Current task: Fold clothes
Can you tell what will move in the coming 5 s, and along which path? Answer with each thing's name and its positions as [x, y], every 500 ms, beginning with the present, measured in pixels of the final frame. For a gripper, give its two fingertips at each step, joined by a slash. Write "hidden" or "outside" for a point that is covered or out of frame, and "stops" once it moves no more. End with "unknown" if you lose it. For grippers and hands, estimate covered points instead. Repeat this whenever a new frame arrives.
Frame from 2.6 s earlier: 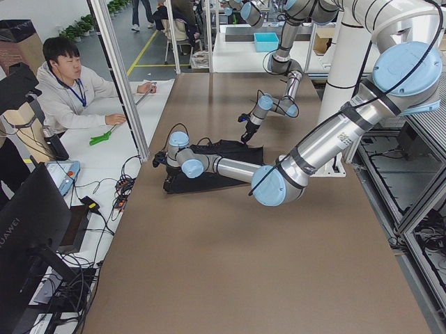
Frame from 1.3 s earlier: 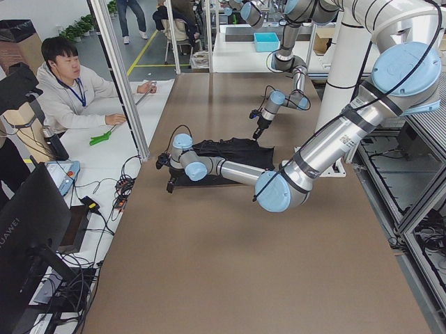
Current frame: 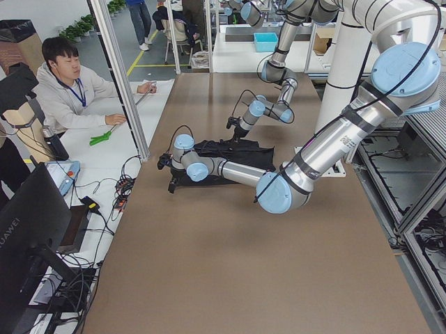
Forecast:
right gripper: [230, 143]/[233, 145] [229, 144]/[233, 145] [228, 144]/[232, 145] [227, 145]/[231, 145] [236, 146]/[240, 147] [246, 148]/[250, 148] [255, 148]/[259, 149] [260, 148]/[265, 148] [261, 147]/[264, 147] [261, 146]/[263, 146] [262, 141]/[264, 141]

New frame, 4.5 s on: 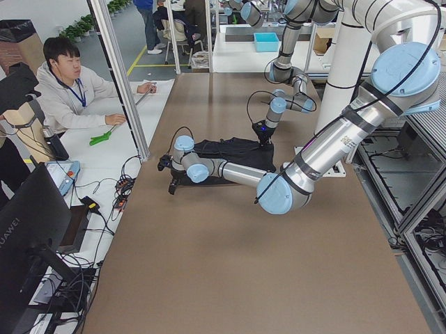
right gripper: [261, 146]/[263, 146] [262, 141]/[264, 141] [261, 137]/[264, 137] [257, 138]/[261, 138] [252, 138]/[256, 138] [244, 138]/[248, 138] [236, 138]/[240, 138] [228, 139]/[232, 140] [221, 144]/[225, 146] [216, 146]/[220, 147] [213, 141]/[217, 142]

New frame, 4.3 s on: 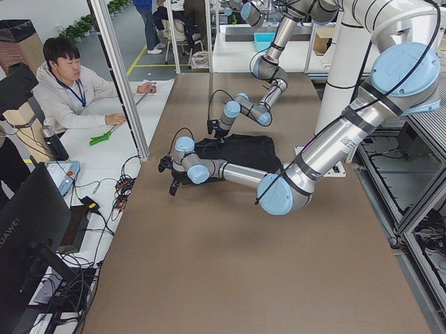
black T-shirt: [231, 159] [231, 159] [231, 159] [231, 159] [231, 159] [231, 159] [231, 159] [231, 159] [228, 161] [225, 165] [224, 166]
left gripper: [174, 196]/[170, 193] [176, 195]/[172, 192] [179, 193]/[175, 191] [182, 192]/[177, 189] [200, 191]/[195, 190] [214, 188]/[209, 186] [227, 184]/[223, 182] [240, 180]/[237, 178] [237, 182]/[234, 180] [231, 185]/[229, 183] [233, 185]/[230, 184]
right gripper: [217, 148]/[221, 149] [214, 143]/[218, 144] [211, 138]/[215, 139] [208, 133]/[211, 134] [213, 126]/[216, 128] [214, 126]/[217, 127] [215, 126]/[218, 127] [217, 126]/[219, 127] [218, 127]/[220, 128] [218, 128]/[221, 129] [221, 130]/[224, 132]

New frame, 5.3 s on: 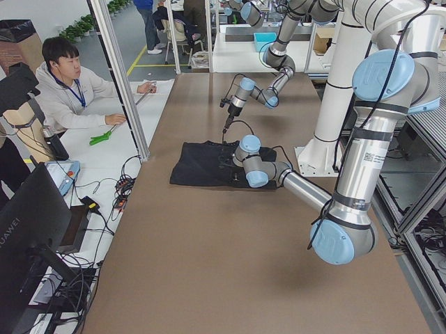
left gripper: [236, 184]/[233, 183] [252, 189]/[249, 186] [267, 193]/[264, 190] [281, 197]/[278, 192] [279, 194]/[276, 190] [278, 192]/[274, 188] [276, 190]/[272, 186] stops
right gripper: [222, 132]/[225, 134] [223, 133]/[226, 135] [225, 134]/[228, 136] [226, 135]/[229, 137] [226, 135]/[229, 137] [227, 136]/[230, 138] [230, 137]/[233, 139] [242, 140]/[246, 142] [252, 144]/[257, 146] [254, 145]/[258, 147] [255, 146]/[259, 148]

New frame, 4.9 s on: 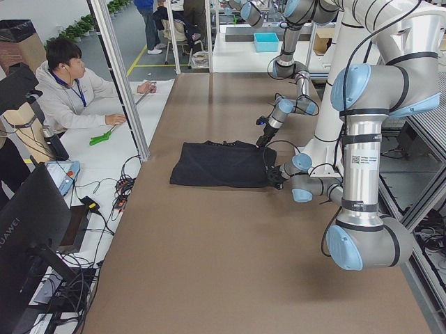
black T-shirt: [224, 166] [224, 166] [224, 166] [224, 165] [226, 164] [227, 162] [233, 159] [239, 155] [230, 154] [225, 155] [220, 157]
left gripper: [275, 188]/[271, 184] [275, 187]/[271, 185] [274, 187]/[272, 185] [274, 186]/[272, 184] [275, 183]/[273, 182] [275, 181]/[273, 179] [277, 168]/[275, 167] [279, 152]/[277, 151] [260, 142]/[258, 141] [234, 151]/[232, 150] [207, 163]/[205, 162]
right gripper: [255, 146]/[259, 148] [256, 147]/[259, 148] [256, 147]/[259, 149] [257, 146]/[260, 148] [260, 144]/[262, 145] [263, 141]/[265, 142] [266, 133]/[268, 134] [269, 124]/[271, 125] [252, 114]/[254, 115] [236, 122]/[238, 123] [220, 133]/[222, 134]

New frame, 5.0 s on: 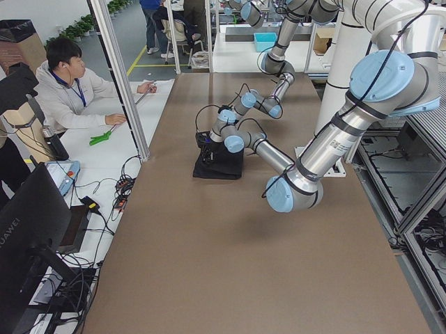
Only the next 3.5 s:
left gripper: [206, 164]/[204, 162] [206, 166]/[203, 164] [205, 168]/[202, 165] [205, 169]/[202, 166] [206, 170]/[202, 168] [208, 178]/[204, 176] [211, 186]/[205, 185] [213, 194]/[207, 193]
right gripper: [220, 133]/[222, 134] [222, 133]/[225, 134] [224, 132]/[227, 134] [221, 130]/[224, 132] [218, 127]/[222, 130] [214, 125]/[218, 127] [210, 123]/[214, 125] [206, 120]/[210, 122]

